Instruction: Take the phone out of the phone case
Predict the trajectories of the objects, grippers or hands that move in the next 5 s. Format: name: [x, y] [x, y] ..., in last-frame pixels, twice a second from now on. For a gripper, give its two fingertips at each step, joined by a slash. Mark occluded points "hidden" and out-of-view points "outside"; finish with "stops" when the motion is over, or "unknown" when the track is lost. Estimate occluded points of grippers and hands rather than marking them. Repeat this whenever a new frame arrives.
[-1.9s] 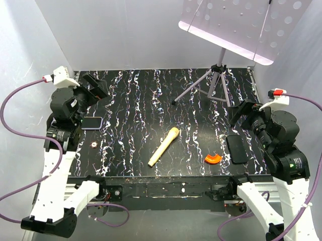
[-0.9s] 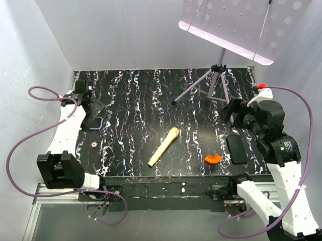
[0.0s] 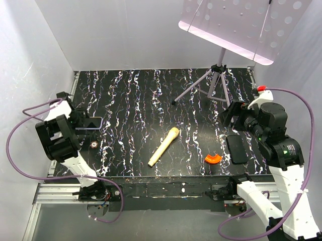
black smartphone: [91, 123] [91, 123] [91, 123] [91, 123] [102, 121] [118, 119] [158, 112] [163, 114] [169, 118] [171, 121] [174, 123]
lavender phone case: [91, 123] [91, 123] [91, 123] [91, 123] [102, 121] [118, 119] [158, 112] [163, 114] [169, 118] [171, 121] [174, 123]
robot's left gripper: [89, 134]/[88, 119] [87, 131]/[86, 117] [86, 130]/[86, 117] [90, 130]/[89, 120] [95, 135]/[96, 124] [112, 122]/[119, 111] [155, 109]/[165, 112] [159, 112]/[167, 123] [163, 118]/[170, 130] [163, 120]/[170, 132] [147, 103]/[164, 112]
robot's right gripper: [219, 114]/[238, 116] [219, 114]/[237, 117] [217, 114]/[235, 117] [216, 114]/[234, 117] [213, 117]/[231, 122] [202, 126]/[217, 132] [187, 125]/[202, 130] [181, 107]/[193, 111] [170, 116]/[179, 118] [169, 123]/[170, 123] [186, 121]/[186, 121]

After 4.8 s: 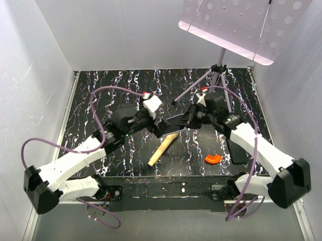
black smartphone: [173, 125] [177, 119] [179, 116] [177, 118] [173, 127] [171, 133] [168, 130] [168, 127] [172, 121] [175, 123] [178, 128]
lavender phone case: [173, 125] [177, 119] [179, 116] [177, 118] [173, 127] [171, 133] [168, 130] [168, 127] [172, 121] [175, 123] [178, 128]
robot's left gripper: [158, 108]/[171, 123] [154, 119]/[164, 116] [171, 117]/[171, 114] [171, 118]/[172, 118] [165, 127]/[165, 127] [165, 132]/[165, 132] [168, 127]/[168, 126] [168, 125]/[168, 123] [169, 132]/[169, 130] [172, 133]/[172, 133] [174, 139]/[174, 139]
robot's right gripper: [177, 123]/[178, 123] [188, 116]/[188, 116] [186, 116]/[186, 117] [181, 122]/[185, 124] [179, 141]/[182, 138] [173, 147]/[173, 147] [169, 139]/[169, 139] [168, 138]/[168, 138] [172, 131]/[172, 131] [176, 122]/[177, 124] [178, 122]/[179, 123]

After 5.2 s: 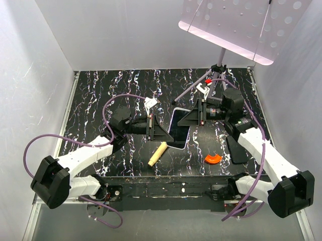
black smartphone: [179, 129] [179, 127] [180, 125] [181, 122] [183, 120] [184, 124] [183, 121] [182, 119] [183, 119] [185, 116] [185, 111]
lavender phone case: [179, 129] [179, 127] [180, 125] [181, 122] [183, 120] [184, 124] [183, 121] [182, 119] [183, 119] [185, 116] [185, 111]
robot's left gripper: [174, 140]/[174, 140] [170, 140]/[171, 141] [170, 141]/[170, 141] [171, 141]/[170, 142] [173, 138]/[172, 139] [172, 140]/[174, 143] [170, 135]/[170, 138] [171, 135]/[170, 137] [172, 137]/[172, 138] [172, 133]/[172, 133] [174, 128]/[174, 128]
robot's right gripper: [178, 123]/[178, 123] [178, 121]/[178, 121] [180, 117]/[180, 117] [182, 118]/[181, 118] [183, 113]/[182, 114] [185, 118]/[184, 118] [181, 114]/[181, 114] [181, 111]/[180, 112] [184, 113]/[183, 113] [185, 109]/[184, 109] [183, 102]/[182, 102]

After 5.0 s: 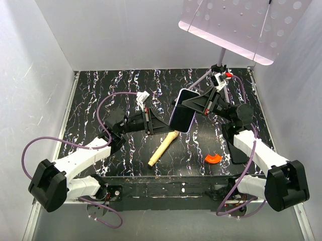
black smartphone: [185, 110] [181, 109] [179, 109] [179, 111] [178, 117] [176, 116] [176, 109] [171, 107] [173, 106] [185, 110] [185, 114]
lavender phone case: [185, 110] [181, 109] [179, 109] [179, 111] [178, 117] [176, 116] [176, 109] [171, 107] [173, 106] [185, 110] [185, 114]
robot's left gripper: [174, 128]/[174, 128] [177, 129]/[177, 129] [173, 126]/[173, 126] [176, 126]/[176, 126] [169, 133]/[169, 133] [169, 131]/[169, 131] [165, 120]/[165, 120] [160, 119]/[160, 119] [162, 117]/[163, 117] [154, 136]/[159, 142] [169, 136]/[167, 138]
robot's right gripper: [183, 102]/[182, 102] [174, 100]/[174, 100] [173, 99]/[172, 99] [176, 99]/[176, 99] [175, 114]/[175, 113] [176, 113]/[176, 113] [173, 103]/[172, 103] [168, 100]/[167, 101] [171, 98]/[170, 99] [184, 103]/[183, 104] [182, 108]/[181, 108]

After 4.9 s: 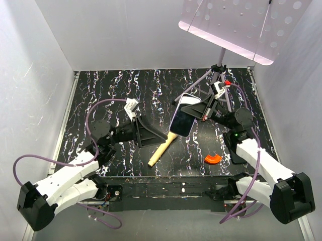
black smartphone: [185, 114] [186, 114] [186, 113] [184, 111] [173, 106] [169, 104] [169, 104] [168, 103] [172, 110] [136, 100] [117, 94]
lavender phone case: [185, 114] [186, 114] [186, 113] [184, 111] [173, 106] [169, 104] [169, 104] [169, 103] [196, 106] [198, 118] [194, 122]
robot's left gripper: [167, 137]/[165, 139] [172, 131]/[171, 131] [176, 128]/[175, 127] [181, 125]/[181, 125] [173, 118]/[173, 118] [170, 115]/[170, 115] [170, 115]/[170, 115] [170, 115]/[170, 115] [173, 121]/[173, 121] [140, 110]/[140, 110] [117, 101]/[117, 100]
robot's right gripper: [182, 108]/[182, 108] [183, 107]/[183, 107] [184, 106]/[184, 106] [178, 106]/[178, 107] [178, 127]/[179, 125] [175, 125]/[176, 124] [175, 124]/[176, 123] [174, 122]/[174, 122] [202, 121]/[202, 121] [206, 134]/[206, 134] [201, 138]/[201, 138]

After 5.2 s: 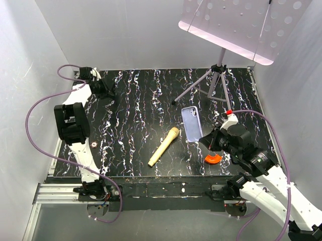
black smartphone: [109, 92] [107, 101] [101, 99] [98, 99] stops
lavender phone case: [192, 124] [190, 125] [187, 128] [183, 127] [178, 124] [167, 121] [154, 112] [158, 118] stops
robot's left gripper: [113, 95]/[113, 95] [111, 97]/[111, 97] [103, 95]/[103, 94] [104, 99]/[103, 86] [111, 107]/[110, 93] [137, 115]/[140, 108] [125, 121]/[133, 117] [125, 128]/[132, 125] [125, 130]/[133, 126] [124, 129]/[133, 123] [124, 127]/[133, 122]
robot's right gripper: [201, 139]/[202, 139] [200, 141]/[200, 141] [201, 142]/[201, 142] [194, 142]/[194, 142] [191, 135]/[191, 135] [184, 140]/[184, 140] [168, 113]/[168, 113] [167, 107]/[167, 106] [164, 104]/[166, 102] [149, 115]/[157, 113] [146, 116]/[154, 114]

